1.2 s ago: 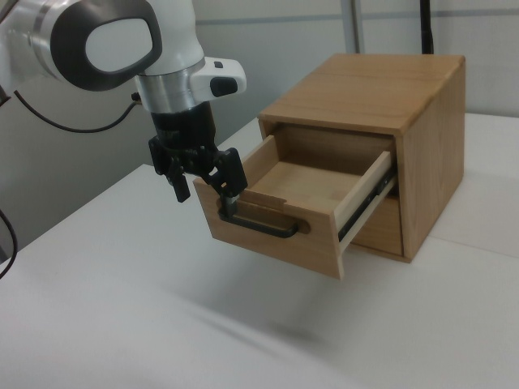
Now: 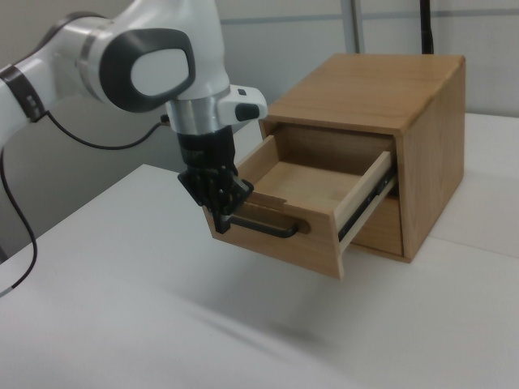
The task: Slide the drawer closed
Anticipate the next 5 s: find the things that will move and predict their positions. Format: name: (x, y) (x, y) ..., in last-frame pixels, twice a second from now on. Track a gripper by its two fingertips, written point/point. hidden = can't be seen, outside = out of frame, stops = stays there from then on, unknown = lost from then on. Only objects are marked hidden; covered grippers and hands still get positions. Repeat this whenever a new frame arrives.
wooden drawer with black handle: (295, 199) (296, 199) (305, 191) (317, 182) (328, 172) (332, 165) stops
gripper: (225, 230)/(225, 230) (253, 234)/(252, 234) (269, 231)/(269, 231) (300, 213)/(299, 213) (317, 188)/(317, 188) (331, 171)/(331, 171) (333, 170)/(333, 170) (261, 198)/(260, 198) (232, 210)/(215, 203) (251, 218)/(216, 202) (252, 208)/(216, 195)

